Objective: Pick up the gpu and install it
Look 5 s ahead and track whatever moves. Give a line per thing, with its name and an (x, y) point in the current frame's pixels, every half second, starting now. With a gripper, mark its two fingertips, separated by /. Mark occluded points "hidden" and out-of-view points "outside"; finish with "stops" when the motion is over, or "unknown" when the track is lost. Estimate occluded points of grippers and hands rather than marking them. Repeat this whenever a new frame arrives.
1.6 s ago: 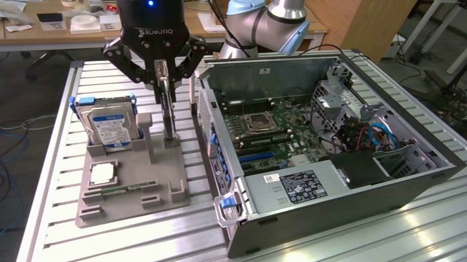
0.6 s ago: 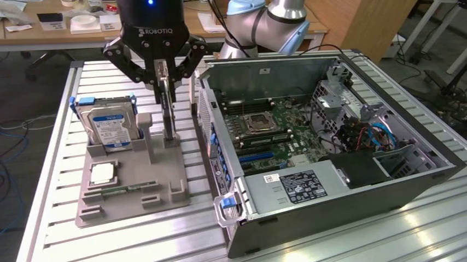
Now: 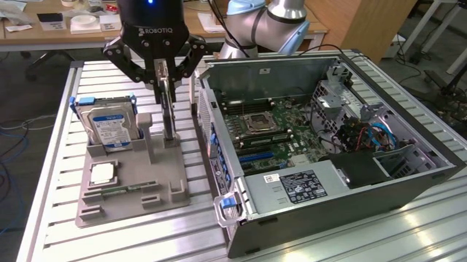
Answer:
graphics card: (166, 100) (166, 100) (166, 100) (166, 100) (166, 98) (166, 96) (166, 94) (165, 90) (165, 86) stops
gripper: (171, 100)/(161, 101) (171, 100)/(161, 101) (171, 100)/(161, 101) (171, 100)/(161, 101) (171, 100)/(161, 101) (171, 100)/(160, 101) (171, 97)/(160, 98) (171, 92)/(159, 93) (170, 88)/(159, 90) (170, 86)/(158, 87) (170, 84)/(158, 85)

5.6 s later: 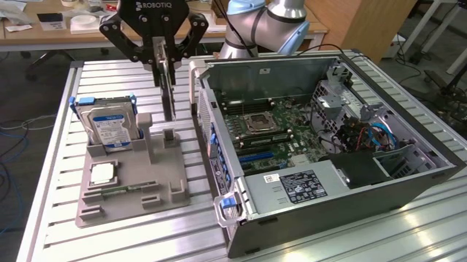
graphics card: (166, 82) (172, 81) (179, 80) (186, 79) (190, 78) (191, 78) (191, 78) (192, 78) (194, 77) (196, 77) (199, 76)
gripper: (170, 83)/(159, 84) (175, 82)/(164, 83) (182, 81)/(171, 82) (188, 81)/(178, 82) (192, 80)/(181, 80) (193, 79)/(182, 80) (193, 79)/(182, 80) (193, 79)/(183, 80) (196, 79)/(185, 80) (198, 78)/(188, 79) (201, 77)/(191, 78)

